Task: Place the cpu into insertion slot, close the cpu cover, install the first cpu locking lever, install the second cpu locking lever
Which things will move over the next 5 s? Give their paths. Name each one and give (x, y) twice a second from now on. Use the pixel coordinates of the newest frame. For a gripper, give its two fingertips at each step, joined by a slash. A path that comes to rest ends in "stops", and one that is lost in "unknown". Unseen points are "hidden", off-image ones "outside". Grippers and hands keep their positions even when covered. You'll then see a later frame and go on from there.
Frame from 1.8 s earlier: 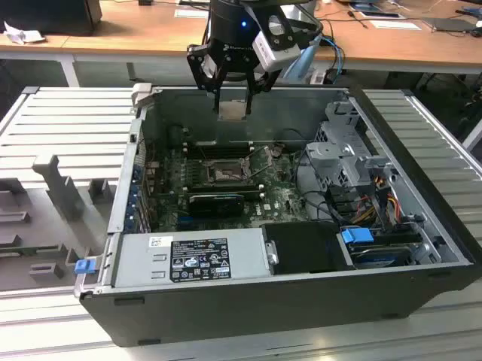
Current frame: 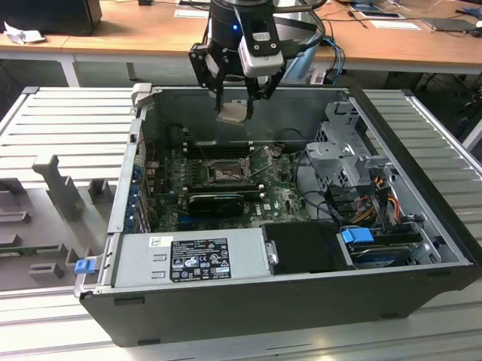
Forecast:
gripper: (247, 117)/(222, 112) (248, 117)/(223, 111) (248, 118)/(223, 111) (248, 118)/(224, 111) (249, 120)/(226, 111) (249, 121)/(227, 111) (249, 122)/(228, 111) (249, 123)/(229, 111) stops

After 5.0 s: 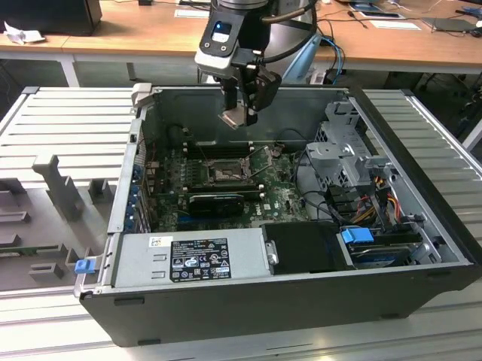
silver square CPU: (236, 117) (236, 117) (236, 117) (236, 118) (237, 118) (237, 119) (237, 122) (237, 125) (237, 129) (237, 132) (236, 135)
gripper: (249, 125)/(232, 112) (249, 125)/(233, 112) (248, 126)/(234, 112) (248, 126)/(236, 112) (248, 128)/(237, 112) (247, 129)/(239, 113) (246, 133)/(239, 117) (245, 135)/(240, 119) (245, 137)/(240, 121) (244, 142)/(240, 126) (242, 144)/(238, 128)

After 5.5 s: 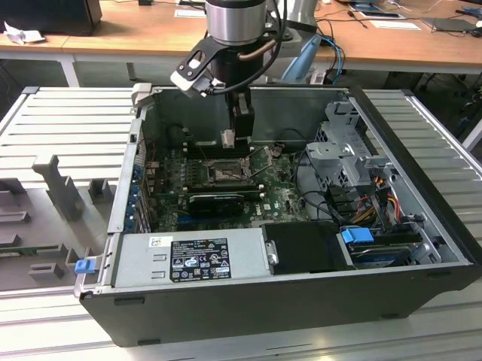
silver square CPU: (234, 138) (234, 142) (233, 147) (233, 152) (232, 155) (232, 156) (231, 158) (231, 160) (230, 162) stops
gripper: (240, 148)/(237, 132) (240, 153)/(236, 137) (239, 158)/(236, 142) (238, 164)/(235, 148) (238, 166)/(234, 150) (237, 166)/(234, 151) (236, 168)/(233, 152) (234, 169)/(231, 154) (233, 169)/(230, 154) (232, 171)/(229, 156) (231, 173)/(229, 158)

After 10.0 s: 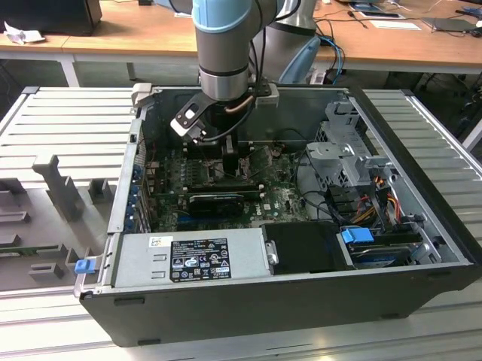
gripper: (230, 177)/(228, 160) (229, 173)/(228, 164) (229, 168)/(229, 168) (229, 167)/(229, 167) (229, 166)/(229, 165) (234, 165)/(234, 165) (234, 163)/(234, 162) (238, 163)/(237, 162) (239, 160)/(239, 160) (243, 159)/(243, 159) (250, 158)/(250, 158)

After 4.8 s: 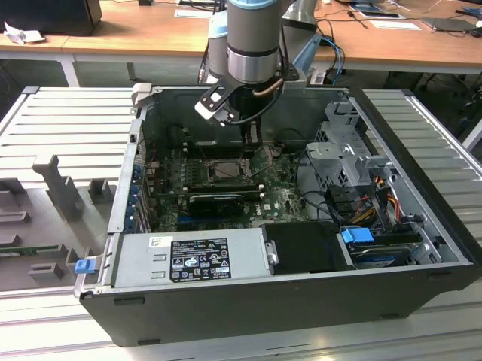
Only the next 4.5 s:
gripper: (247, 158)/(247, 158) (252, 157)/(252, 157) (257, 156)/(257, 156) (266, 154)/(266, 154) (274, 154)/(274, 154) (280, 154)/(280, 154) (278, 156)/(278, 156) (276, 156)/(275, 156) (273, 156)/(273, 156) (269, 156)/(269, 156)

